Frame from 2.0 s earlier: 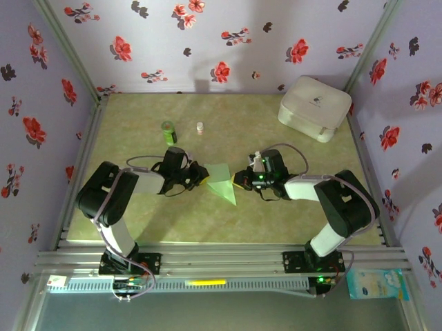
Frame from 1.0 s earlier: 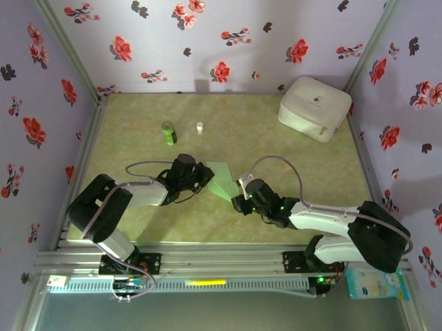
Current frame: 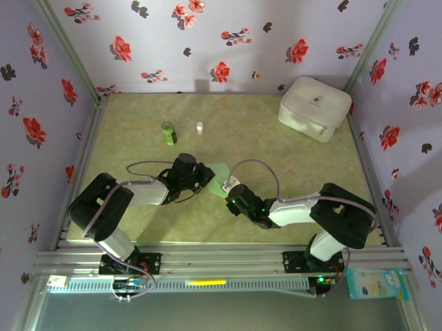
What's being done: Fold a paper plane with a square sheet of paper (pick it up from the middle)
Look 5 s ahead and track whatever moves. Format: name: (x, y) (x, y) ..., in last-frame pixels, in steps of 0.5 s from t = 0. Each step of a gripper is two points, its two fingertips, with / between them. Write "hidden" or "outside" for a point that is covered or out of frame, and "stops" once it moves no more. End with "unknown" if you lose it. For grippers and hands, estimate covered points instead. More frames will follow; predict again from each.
robot's left gripper: (214, 175)/(214, 174) (213, 172)/(216, 168) (216, 171)/(216, 171) (215, 171)/(215, 171) (211, 171)/(216, 166) (208, 169)/(213, 162) (208, 169)/(213, 163) (212, 168)/(213, 167) (218, 168)/(218, 168) (223, 169)/(223, 169) (224, 170)/(224, 170)

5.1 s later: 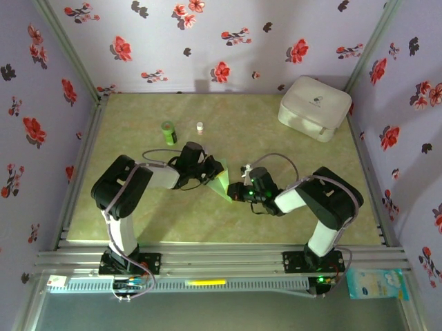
robot's right gripper: (227, 190)/(227, 190) (227, 190)/(227, 190) (227, 190)/(227, 190) (227, 190)/(227, 190) (227, 190)/(227, 190) (228, 194)/(229, 194) (228, 195)/(229, 196) (231, 198)/(231, 199) (232, 201)/(233, 201) stops

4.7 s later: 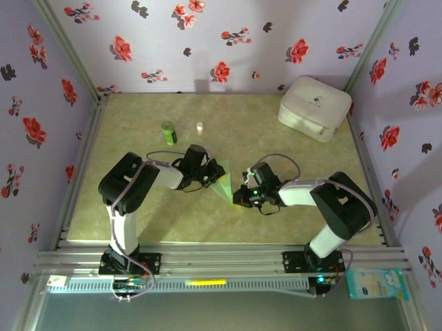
robot's left gripper: (225, 173)/(225, 173) (225, 174)/(225, 174) (225, 174)/(225, 174) (225, 174)/(225, 174) (225, 174)/(225, 174) (225, 174)/(225, 174) (224, 177)/(224, 177) (224, 177)/(224, 177) (223, 177)/(223, 177) (223, 178)/(224, 178) (226, 186)/(226, 186)
robot's right gripper: (233, 202)/(233, 202) (234, 203)/(237, 204) (228, 192)/(228, 192) (226, 193)/(226, 193) (229, 198)/(229, 198) (234, 205)/(234, 205) (231, 190)/(231, 190) (226, 189)/(226, 189) (227, 194)/(228, 194) stops

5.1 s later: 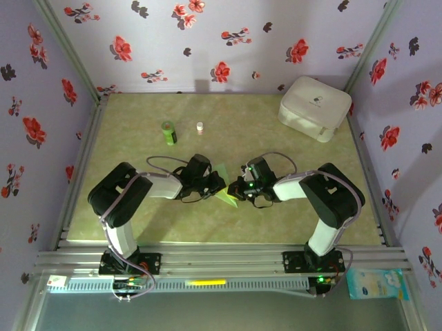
robot's left gripper: (225, 187)/(226, 187) (220, 184)/(221, 184) (216, 175)/(217, 174) (224, 179)/(225, 179) (212, 172)/(213, 172) (205, 168)/(206, 168) (221, 168)/(222, 167) (213, 173)/(214, 172) (206, 167)/(206, 167) (203, 163)/(203, 163) (220, 167)/(221, 166)

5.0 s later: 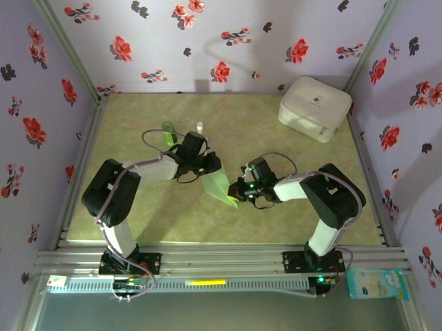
robot's left gripper: (220, 166)/(220, 166) (219, 179)/(219, 179) (219, 179)/(219, 178) (219, 179)/(219, 179) (219, 178)/(219, 178) (218, 178)/(218, 178) stops
robot's right gripper: (228, 195)/(228, 195) (229, 196)/(229, 196) (224, 195)/(225, 195) (233, 206)/(234, 206) (239, 205)/(241, 206) (238, 202)/(243, 206) (238, 204)/(243, 207) (236, 200)/(240, 203) (235, 195)/(238, 198) stops

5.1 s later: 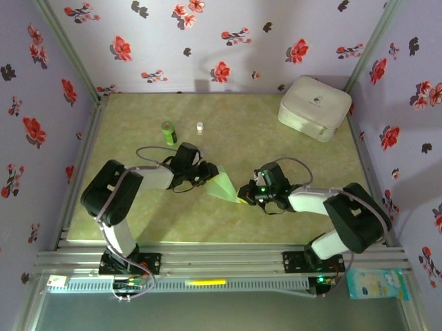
green folded paper: (220, 184) (238, 169) (253, 158) (249, 166) (244, 167) (243, 162) (250, 165) (236, 177) (225, 185) (228, 185) (230, 185)
robot's left gripper: (215, 175)/(218, 173) (204, 157)/(210, 154) (183, 155)/(192, 151) (175, 157)/(184, 152) (173, 158)/(182, 154) (173, 159)/(182, 154) (173, 161)/(182, 155) (172, 162)/(181, 156) (172, 163)/(181, 157) (185, 165)/(192, 161) (204, 168)/(206, 166)
robot's right gripper: (238, 196)/(238, 196) (250, 179)/(250, 179) (266, 173)/(266, 173) (253, 184)/(253, 184) (243, 192)/(243, 192) (263, 173)/(263, 173) (251, 185)/(251, 185) (232, 199)/(233, 198) (228, 192)/(235, 189) (226, 192)/(227, 192) (226, 195)/(228, 195)

